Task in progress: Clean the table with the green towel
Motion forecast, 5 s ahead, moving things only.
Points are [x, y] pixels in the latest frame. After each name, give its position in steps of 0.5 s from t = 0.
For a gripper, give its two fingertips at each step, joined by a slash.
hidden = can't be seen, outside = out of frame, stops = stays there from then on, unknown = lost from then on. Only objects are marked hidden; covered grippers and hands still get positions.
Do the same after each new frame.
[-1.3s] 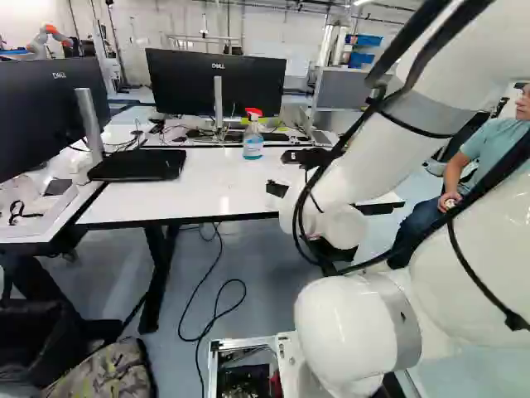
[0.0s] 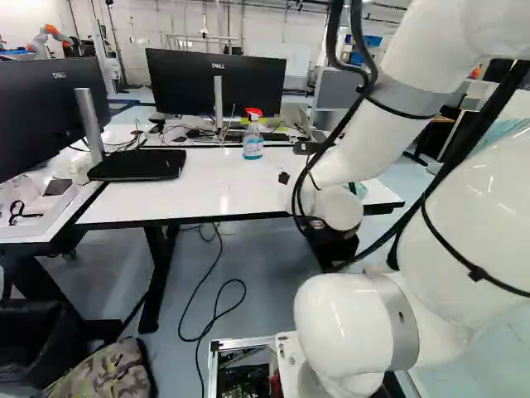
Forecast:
robot's right gripper: [286, 175]/[320, 178] [296, 172]/[330, 177] [306, 169]/[340, 174] [317, 164]/[350, 170] [325, 162]/[359, 170] [327, 167]/[360, 175] [329, 174]/[361, 182] [334, 174]/[365, 182] [332, 174]/[363, 182] [331, 175]/[361, 184] [339, 179]/[351, 182]

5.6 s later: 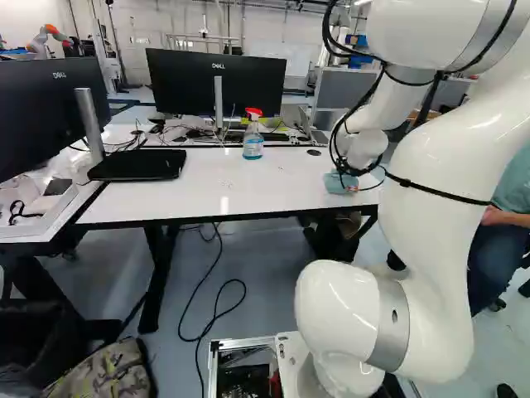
green towel: [340, 182] [339, 171] [330, 165] [319, 162] [308, 160] [298, 161] [290, 165] [288, 167] [288, 168] [287, 171] [287, 173]
robot's right gripper: [341, 175]/[347, 176] [339, 161]/[344, 162] [329, 155]/[335, 157] [318, 152]/[323, 153] [307, 150]/[312, 151] [298, 151]/[303, 151] [290, 154]/[296, 155] [289, 158]/[295, 159] [288, 159]/[294, 160] [287, 164]/[293, 164] [286, 165]/[292, 166]

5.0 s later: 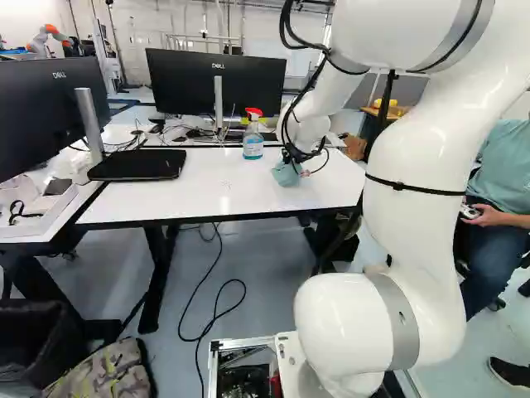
green towel: [287, 173] [287, 177] [287, 177] [287, 177] [289, 175] [290, 173] [283, 169] [276, 169] [273, 172] [278, 176] [286, 175]
robot's right gripper: [286, 165]/[292, 166] [286, 170]/[292, 171] [286, 172]/[292, 172] [286, 172]/[292, 172] [287, 173]/[292, 173] [289, 168]/[295, 169] [283, 164]/[288, 164] [273, 163]/[278, 163] [271, 167]/[276, 167] [276, 172]/[282, 172] [286, 171]/[292, 171]

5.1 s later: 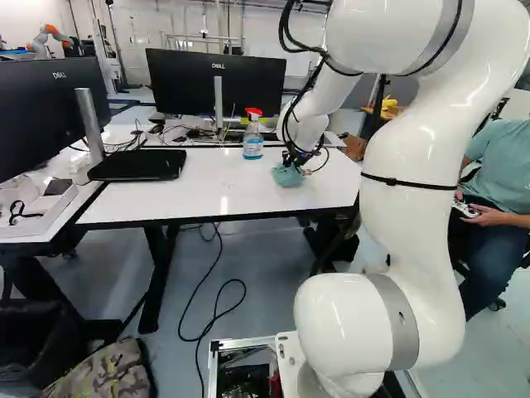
green towel: [287, 174] [285, 170] [279, 169] [276, 172] [279, 175] [281, 175] [281, 180] [282, 182] [283, 179] [284, 169] [281, 166]
robot's right gripper: [287, 170]/[292, 170] [285, 165]/[290, 165] [276, 163]/[281, 163] [273, 167]/[278, 167] [279, 171]/[285, 171] [280, 170]/[285, 170] [278, 173]/[284, 173] [277, 178]/[283, 178] [280, 174]/[286, 174] [281, 161]/[287, 161] [278, 159]/[284, 159]

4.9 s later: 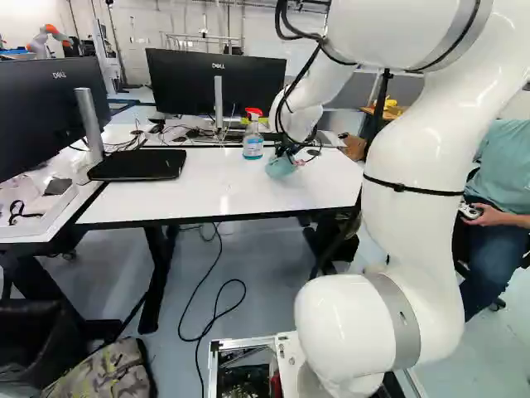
green towel: [282, 166] [280, 167] [278, 168] [278, 169] [278, 170] [275, 170] [270, 169] [275, 172] [280, 176] [281, 172] [279, 170]
robot's right gripper: [279, 159]/[284, 159] [278, 158]/[283, 158] [277, 161]/[282, 161] [277, 163]/[283, 163] [278, 166]/[283, 166] [277, 165]/[282, 165] [269, 165]/[274, 164] [270, 169]/[275, 169] [279, 171]/[285, 171] [283, 167]/[288, 167] [275, 164]/[280, 164]

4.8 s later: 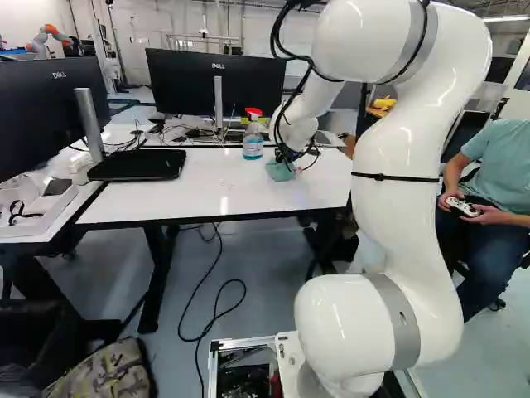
green towel: [281, 169] [275, 171] [270, 173] [274, 174] [278, 175] [282, 177] [284, 181] [277, 172] [265, 167] [254, 169] [246, 173]
robot's right gripper: [279, 165]/[284, 165] [269, 164]/[275, 164] [269, 169]/[275, 169] [277, 171]/[282, 171] [278, 166]/[283, 166] [279, 173]/[285, 172] [281, 175]/[287, 175] [274, 167]/[280, 167] [262, 160]/[268, 160] [251, 160]/[257, 159] [243, 166]/[249, 165]

